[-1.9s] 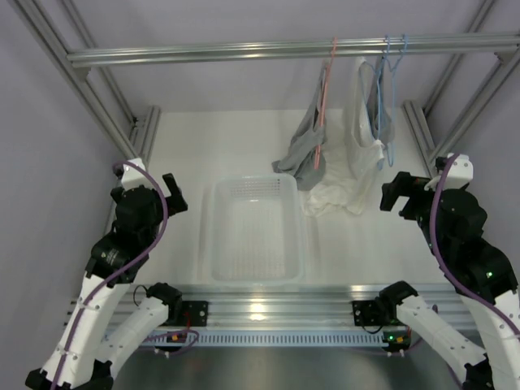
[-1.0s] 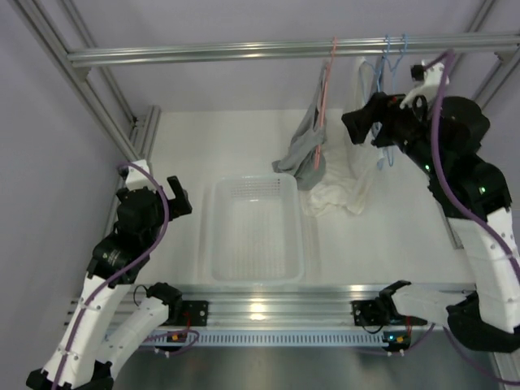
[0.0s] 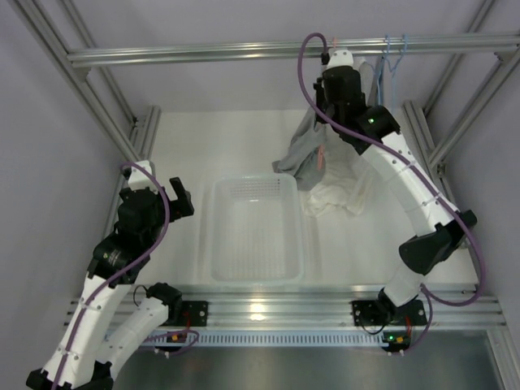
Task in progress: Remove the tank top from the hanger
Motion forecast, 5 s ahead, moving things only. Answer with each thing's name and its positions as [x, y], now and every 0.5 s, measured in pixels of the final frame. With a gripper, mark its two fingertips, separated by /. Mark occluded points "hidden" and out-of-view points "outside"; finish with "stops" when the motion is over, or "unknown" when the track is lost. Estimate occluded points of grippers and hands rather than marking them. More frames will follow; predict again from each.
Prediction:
gray tank top: [306, 142] [310, 142] [313, 142] [303, 136] [307, 138] [312, 137] [318, 147] [332, 168] [345, 182] stops
pink wire hanger: [326, 104] [331, 104] [339, 104] [327, 104] [331, 104] [340, 99] [347, 119] [365, 152] [388, 173] stops
robot's left gripper: [157, 199]/[188, 193] [158, 199]/[189, 192] [158, 199]/[189, 193] [160, 199]/[191, 193] [160, 199]/[191, 193] [160, 199]/[191, 193] [165, 198]/[196, 193] [248, 151]/[276, 153] [330, 123]/[355, 142] [345, 127]/[365, 146] [349, 129]/[364, 144]
robot's right gripper: [321, 106]/[323, 105] [328, 105]/[328, 105] [338, 101]/[338, 101] [339, 101]/[339, 101] [344, 103]/[344, 103] [348, 91]/[348, 91] [356, 108]/[356, 108] [373, 146]/[373, 146] [400, 171]/[400, 171] [396, 175]/[396, 175] [394, 173]/[394, 173]

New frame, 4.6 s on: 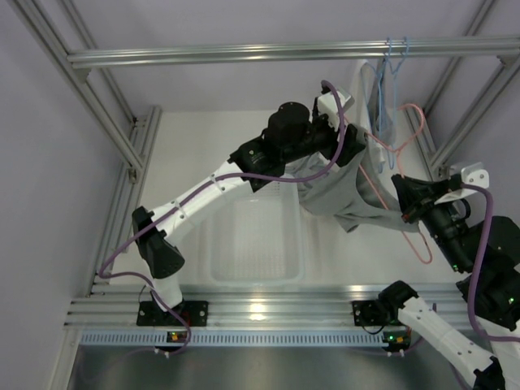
gray tank top: [347, 184] [345, 181] [344, 179] [342, 176] [337, 173] [340, 205] [331, 206] [328, 202] stops
pink wire hanger: [388, 175] [387, 177] [387, 178] [385, 177] [380, 168] [383, 161] [373, 142] [370, 134] [348, 113] [342, 101] [343, 106]
robot's left gripper: [346, 127]/[365, 145] [349, 129]/[362, 142] [349, 127]/[349, 127] [328, 104]/[328, 104] [326, 96]/[326, 96] [356, 174]/[356, 174] [347, 200]/[347, 200] [309, 189]/[335, 198] [259, 169]/[289, 177] [236, 174]/[268, 181] [243, 177]/[275, 186]
robot's right gripper: [394, 174]/[394, 174] [394, 173]/[394, 173] [390, 174]/[390, 174] [394, 183]/[394, 183] [392, 195]/[392, 195] [388, 186]/[388, 186] [374, 164]/[374, 164] [378, 140]/[378, 140] [348, 106]/[348, 106] [335, 103]/[335, 103] [329, 111]/[351, 110]

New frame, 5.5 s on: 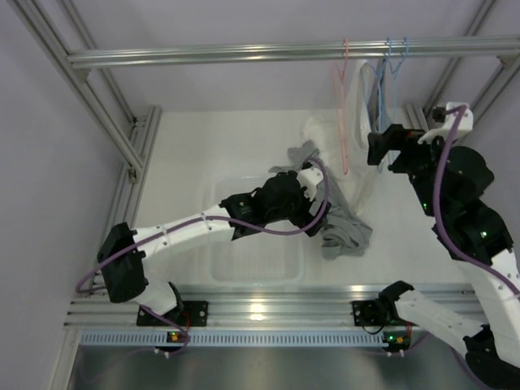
gray tank top: [328, 202] [328, 202] [328, 203] [325, 200] [321, 190] [318, 180] [284, 162] [260, 183] [257, 213] [252, 226] [249, 236]
robot's left gripper: [305, 201]/[326, 221] [320, 208]/[340, 226] [328, 221]/[336, 228] [338, 223]/[339, 223] [337, 206]/[338, 207] [312, 150]/[312, 151] [262, 128]/[263, 128] [239, 158]/[240, 158] [238, 203]/[250, 204] [236, 203]/[268, 208] [233, 207]/[265, 217]
robot's right gripper: [372, 134]/[409, 134] [401, 155]/[439, 153] [400, 162]/[437, 156] [400, 162]/[438, 156] [407, 160]/[445, 155] [404, 157]/[442, 153] [403, 157]/[442, 152] [393, 155]/[430, 150] [377, 153]/[414, 147] [375, 112]/[401, 111] [373, 107]/[381, 106]

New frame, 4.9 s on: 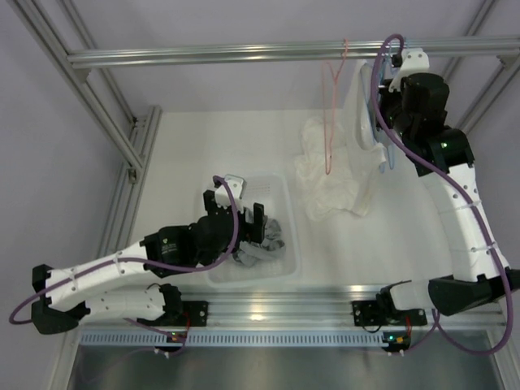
white tank top: [345, 154] [345, 154] [345, 155] [343, 156] [346, 160] [357, 176] [373, 215] [377, 224] [376, 224] [367, 214] [360, 219]
blue wire hanger: [376, 102] [376, 103] [377, 107] [375, 107] [384, 118] [400, 151] [427, 195] [432, 206] [431, 207] [421, 200] [403, 183]
robot's left gripper: [235, 207]/[266, 216] [232, 207]/[263, 217] [232, 207]/[264, 217] [230, 207]/[261, 217] [232, 207]/[263, 217] [275, 191]/[304, 209] [360, 123]/[388, 151] [366, 122]/[387, 146] [380, 131]/[380, 131] [362, 101]/[362, 101] [375, 128]/[375, 128]
robot's right gripper: [378, 105]/[381, 105] [375, 108]/[376, 108] [379, 107]/[379, 107] [377, 103]/[377, 103] [387, 109]/[387, 109] [403, 149]/[403, 149] [436, 193]/[436, 193] [444, 207]/[444, 207] [440, 209]/[440, 209] [434, 212]/[434, 212] [421, 210]/[421, 210]

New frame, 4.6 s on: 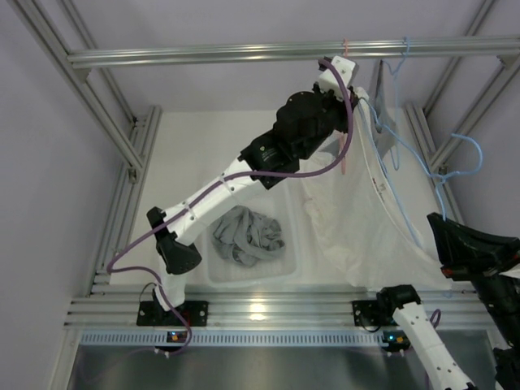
pink wire hanger: [342, 106] [342, 106] [341, 106] [338, 106] [329, 106] [337, 106] [334, 106] [334, 106] [324, 106] [324, 106] [332, 106]
white tank top: [363, 208] [360, 222] [357, 232] [357, 234] [353, 230] stops
blue wire hanger: [418, 196] [399, 179] [387, 162] [389, 142] [389, 126] [401, 129] [408, 132] [417, 146] [395, 147] [389, 127] [384, 110]
robot's left gripper: [358, 96]/[358, 96] [376, 146]/[376, 146] [365, 195]/[365, 195] [365, 212]/[365, 212] [356, 216]/[356, 216] [355, 244]/[355, 244] [339, 239]/[345, 244] [323, 220]/[346, 239] [289, 202]/[314, 222] [277, 211]/[302, 230] [279, 214]/[304, 234]
robot's right gripper: [432, 213]/[432, 213] [415, 202]/[415, 202] [390, 175]/[390, 175] [395, 165]/[395, 165] [397, 146]/[397, 146] [404, 153]/[404, 153] [402, 142]/[402, 142] [427, 154]/[427, 154] [388, 141]/[388, 141] [381, 118]/[381, 118] [381, 101]/[381, 101]

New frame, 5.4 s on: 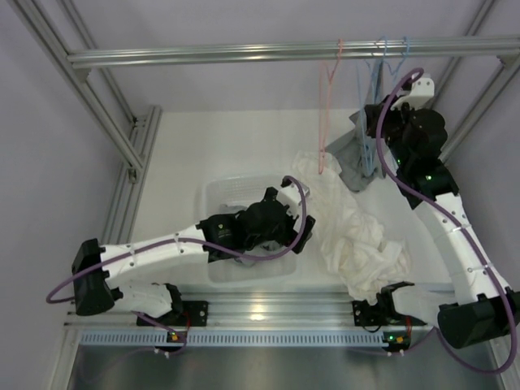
pink wire hanger: [326, 106] [338, 106] [325, 106] [335, 106] [332, 106] [328, 106] [338, 106] [325, 106] [336, 106] [327, 98] [319, 94]
white tank top: [351, 230] [351, 230] [351, 230] [351, 230] [351, 230] [353, 230] [349, 233] [342, 229] [319, 211] [279, 191] [250, 182]
robot's left gripper: [286, 214]/[311, 234] [296, 220]/[319, 240] [299, 220]/[322, 241] [302, 222]/[325, 242] [322, 227]/[344, 246] [334, 231]/[356, 247] [339, 248]/[340, 249] [336, 220]/[337, 221] [301, 198]/[302, 199] [261, 176]/[263, 176] [232, 166]/[234, 167]
robot's right gripper: [367, 106]/[367, 106] [369, 103]/[369, 103] [363, 107]/[363, 107] [354, 116]/[382, 115] [407, 148]/[446, 148] [427, 166]/[467, 165] [423, 168]/[463, 165] [430, 169]/[471, 167] stops

